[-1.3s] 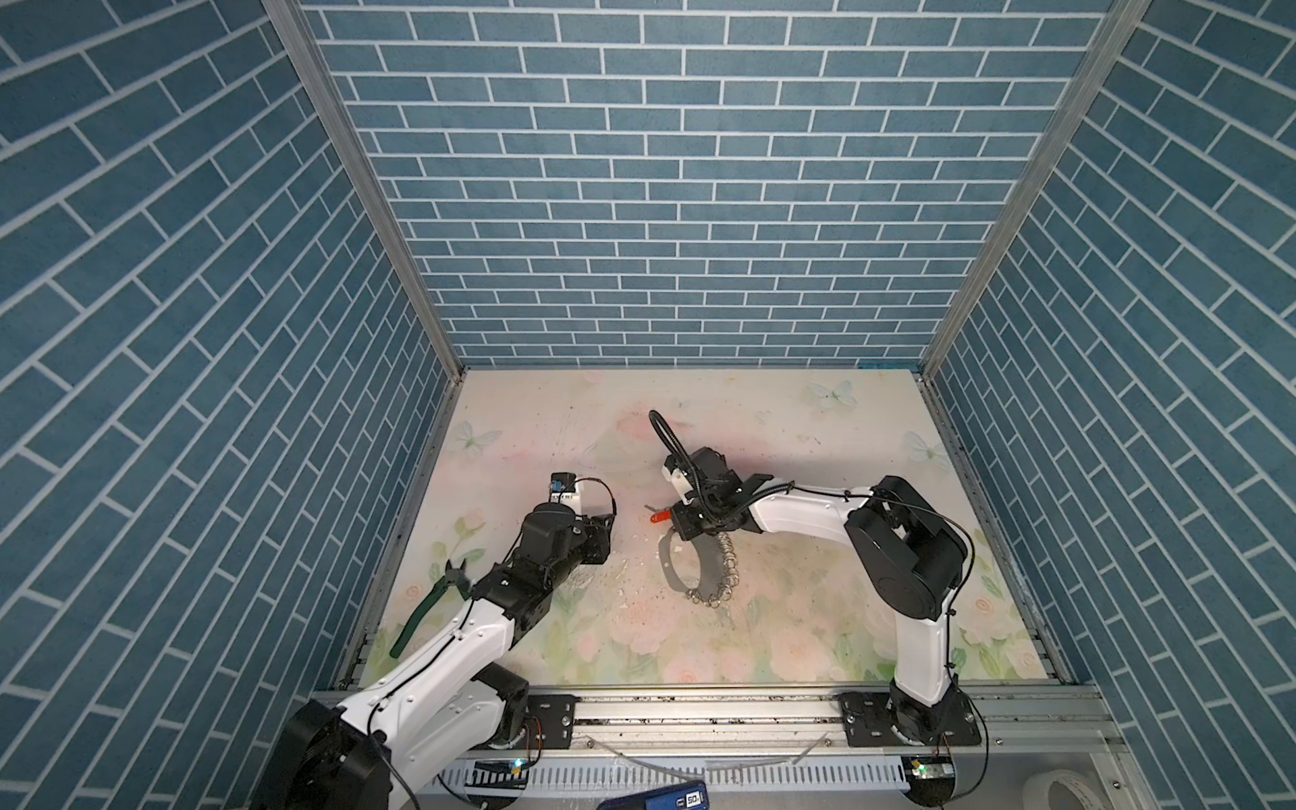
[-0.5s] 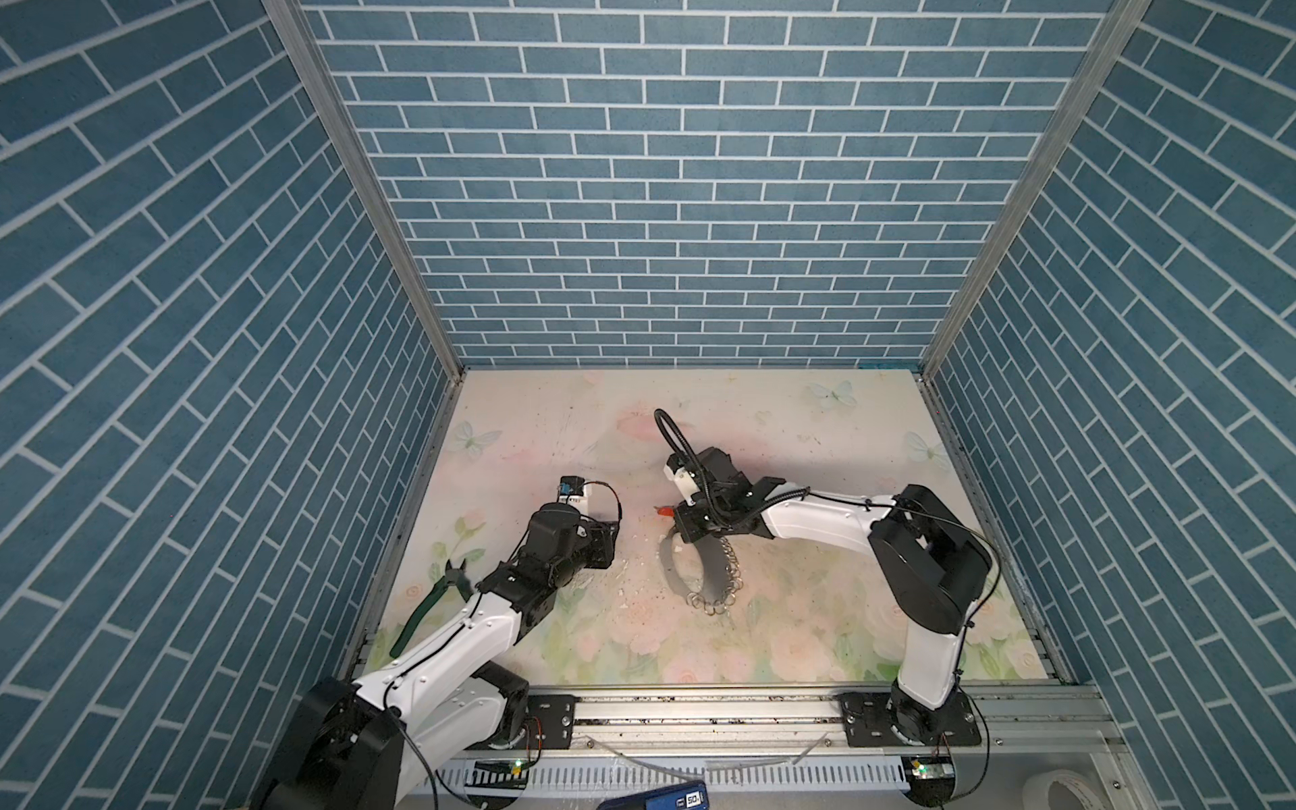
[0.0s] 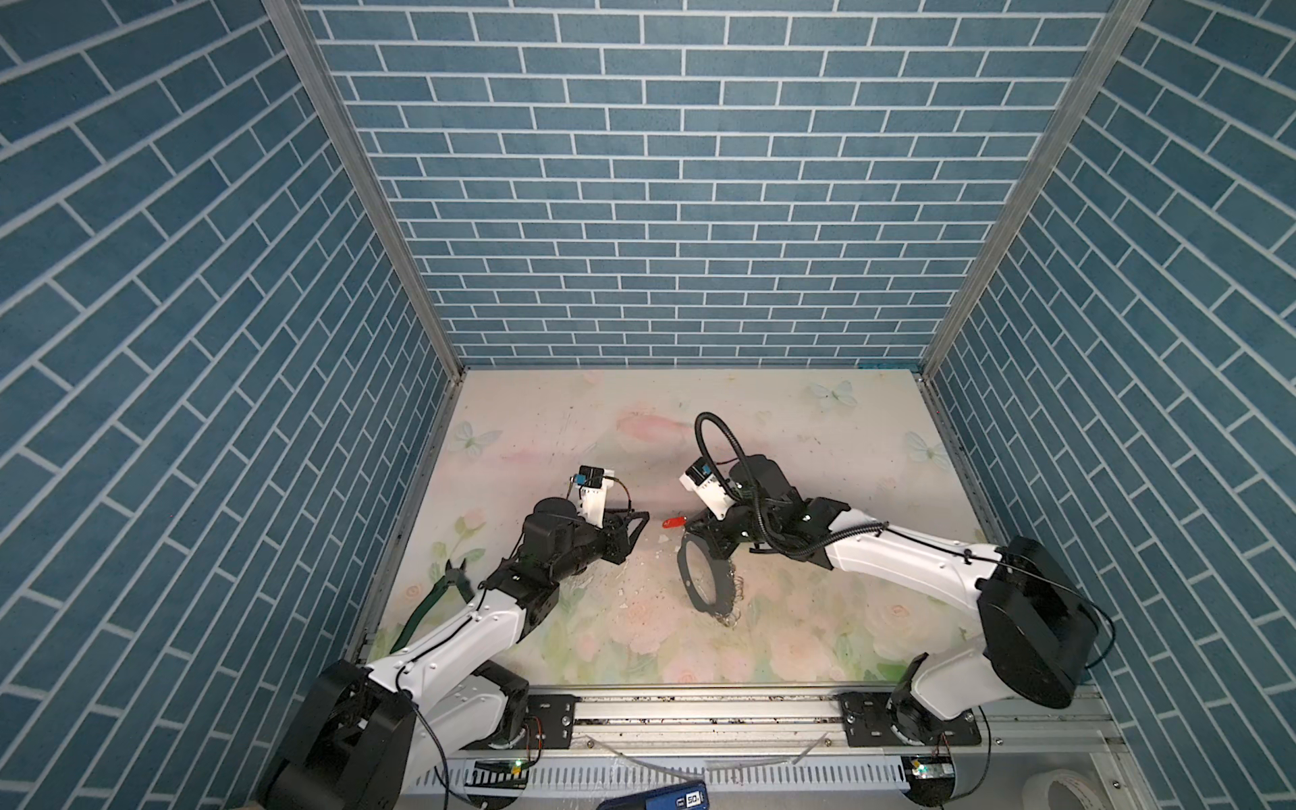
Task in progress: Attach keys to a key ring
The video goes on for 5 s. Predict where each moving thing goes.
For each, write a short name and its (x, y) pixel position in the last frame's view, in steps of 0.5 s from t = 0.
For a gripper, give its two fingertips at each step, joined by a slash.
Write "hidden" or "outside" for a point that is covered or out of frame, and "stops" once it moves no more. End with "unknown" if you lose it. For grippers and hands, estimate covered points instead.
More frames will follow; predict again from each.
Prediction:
metal key holder with small rings: (709, 577) (715, 581) (721, 585) (727, 589) (727, 591) (729, 597) (729, 596) (713, 594) (710, 590) stops
key with red tag: (674, 522) (682, 531) (691, 539) (699, 547) (701, 545) stops
robot's left gripper: (635, 512)/(647, 516) (663, 516)/(673, 525) (680, 529)/(695, 549) (685, 539)/(696, 558) (689, 543)/(696, 553) (687, 534)/(697, 549) (686, 526)/(697, 542) (697, 544)/(705, 558) (715, 539)/(724, 553) (711, 539)/(718, 547) (707, 538)/(717, 545)
robot's right gripper: (687, 526)/(687, 526) (709, 533)/(709, 533) (712, 540)/(712, 540) (713, 547)/(713, 547) (713, 548)/(713, 547) (712, 556)/(712, 555) (711, 558)/(711, 557) (722, 552)/(722, 551) (725, 556)/(725, 556) (722, 547)/(722, 546) (717, 543)/(717, 543)

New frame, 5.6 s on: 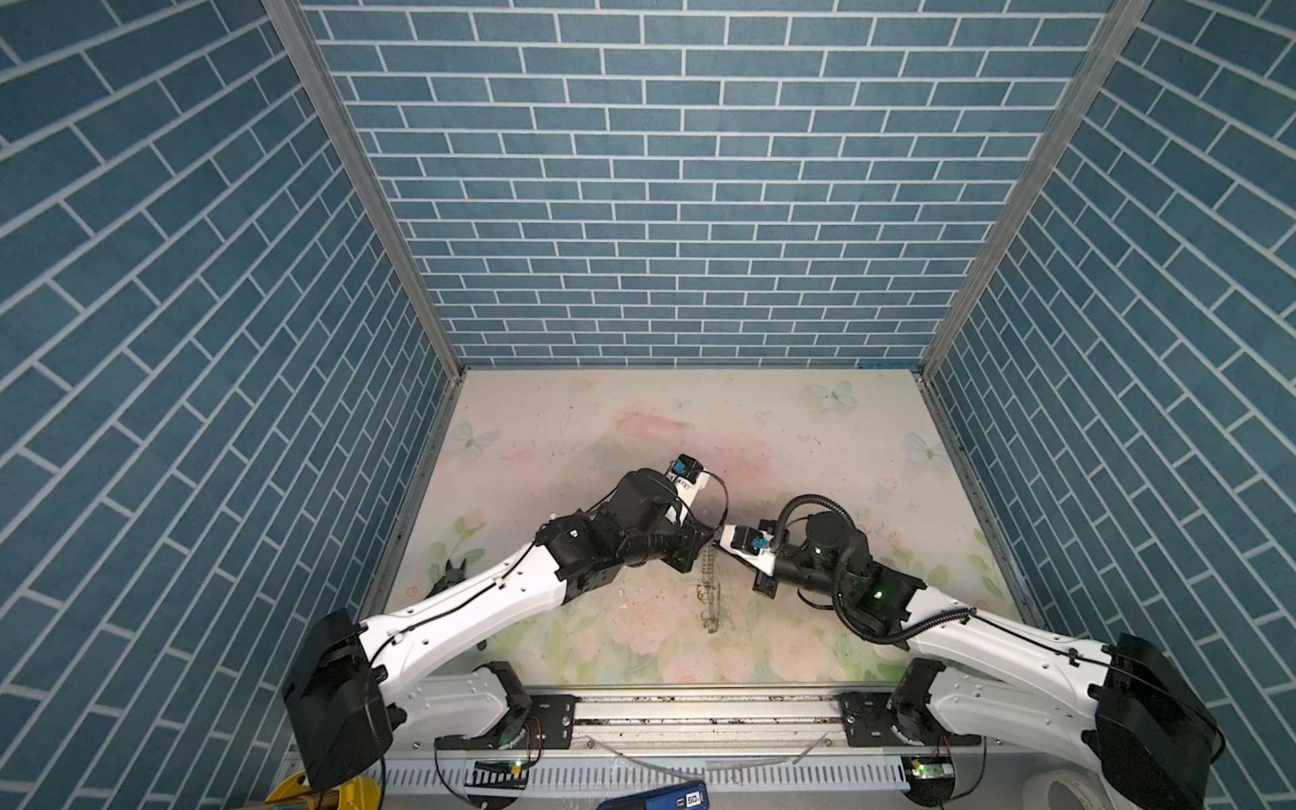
key with red tag: (707, 539) (703, 539) (701, 541) (707, 541) (708, 543) (707, 543) (700, 544) hidden hidden hidden (715, 565)
robot's left gripper: (704, 528)/(713, 533) (697, 524)/(705, 529) (691, 534)/(703, 543) (693, 517)/(710, 526) (693, 522)/(715, 531) (699, 525)/(712, 531) (690, 523)/(703, 528) (680, 525)/(695, 536) (707, 531)/(715, 551) (716, 544)/(718, 558) (716, 555)/(716, 560)

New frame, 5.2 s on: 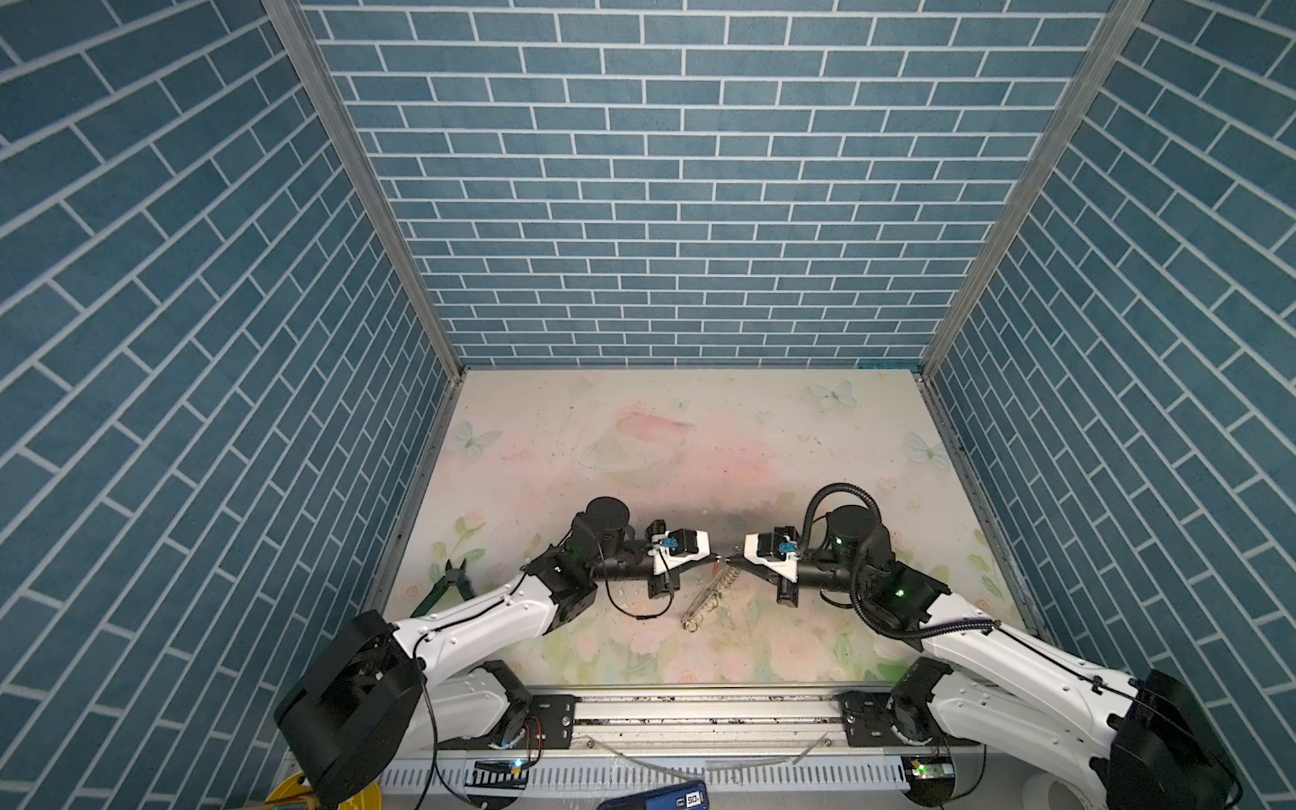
metal key holder with small rings: (711, 593) (729, 579) (729, 569) (729, 559) (724, 561) (718, 564) stops
robot's left gripper: (716, 558)/(716, 558) (717, 549)/(717, 549) (715, 545)/(715, 545) (708, 545)/(708, 545) (706, 531)/(706, 531) (708, 540)/(708, 540) stops
robot's right gripper: (729, 561)/(729, 560) (733, 549)/(734, 548) (738, 543)/(738, 542) (742, 533)/(742, 532) (730, 537)/(730, 537) stops

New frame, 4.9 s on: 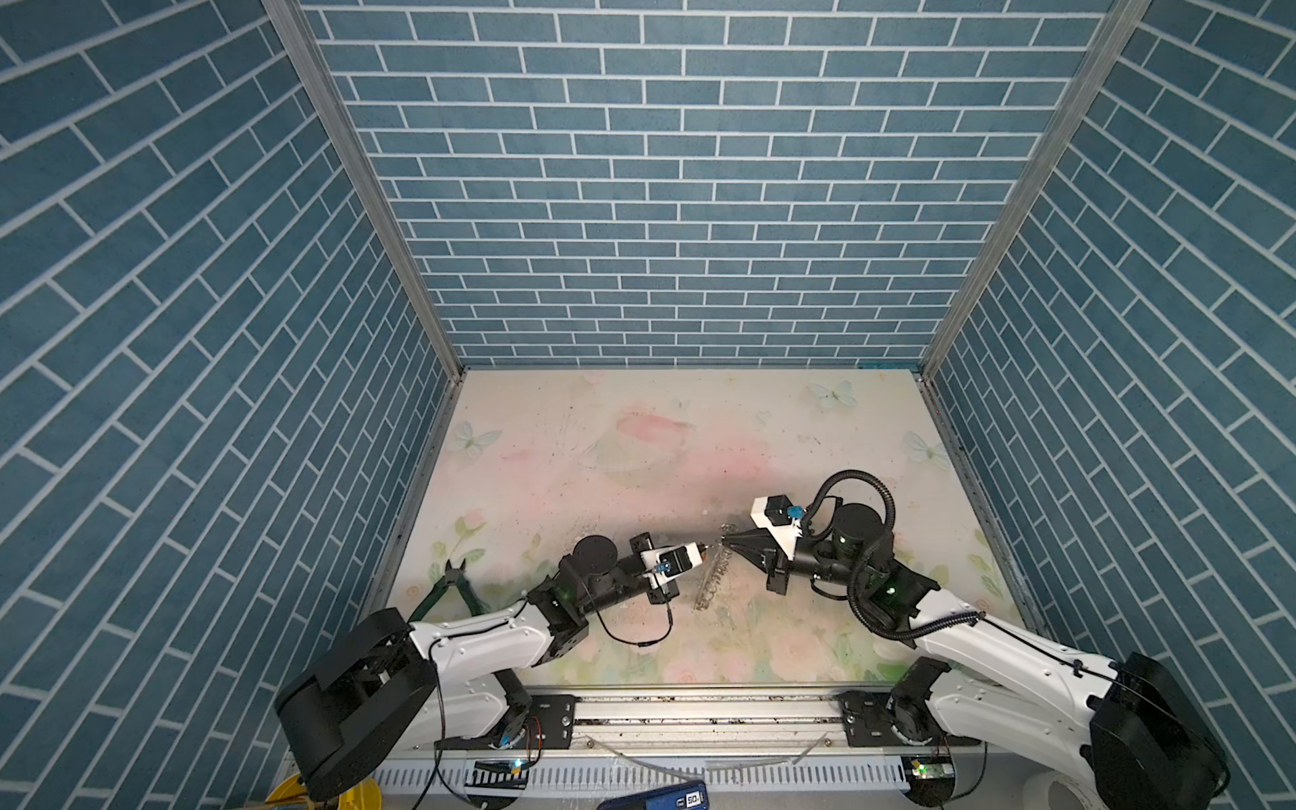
metal key holder with small rings: (715, 569) (710, 573) (709, 571) (712, 562) (716, 559) (722, 566) (729, 575) (721, 583) (739, 577) stops

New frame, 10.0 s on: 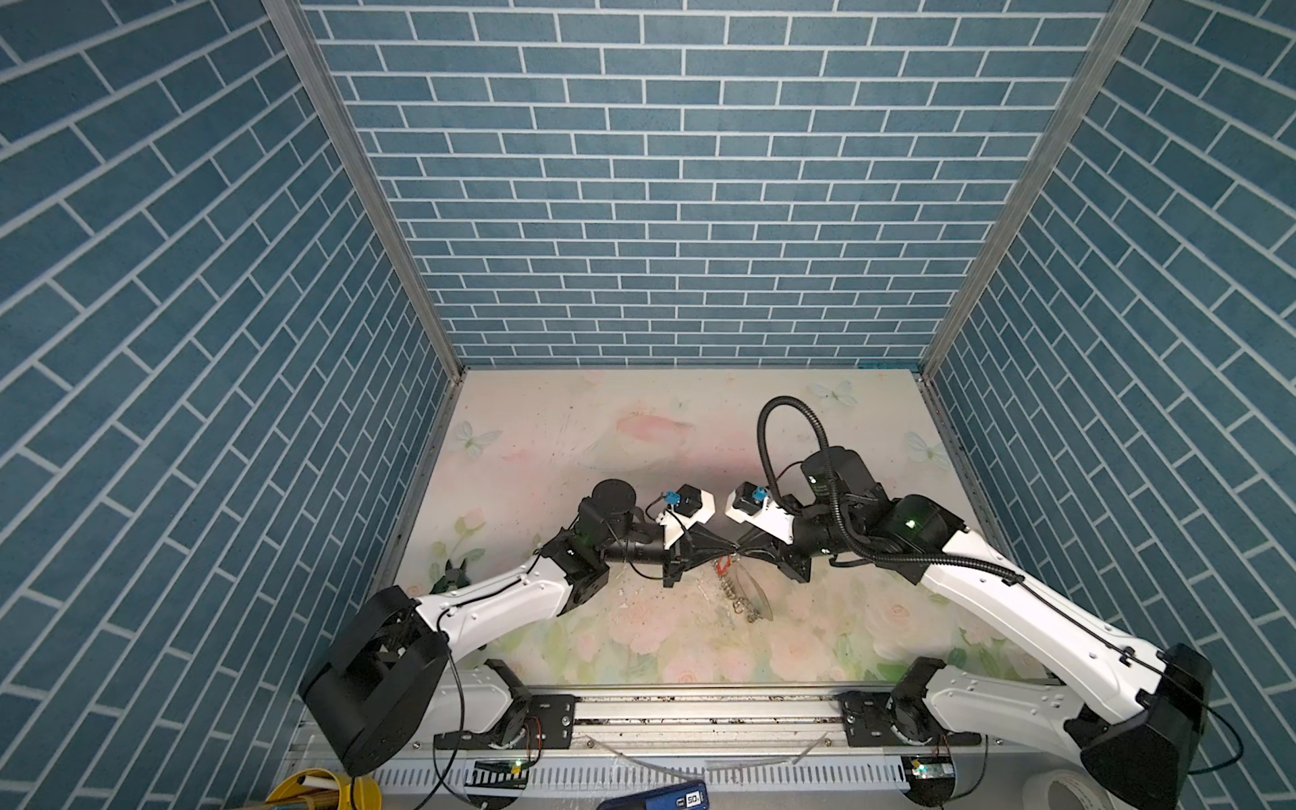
metal key holder with small rings: (743, 585) (735, 591) (734, 587) (740, 583) (744, 581) (739, 594) (732, 599) (731, 592) (727, 583) (716, 579) (732, 575)

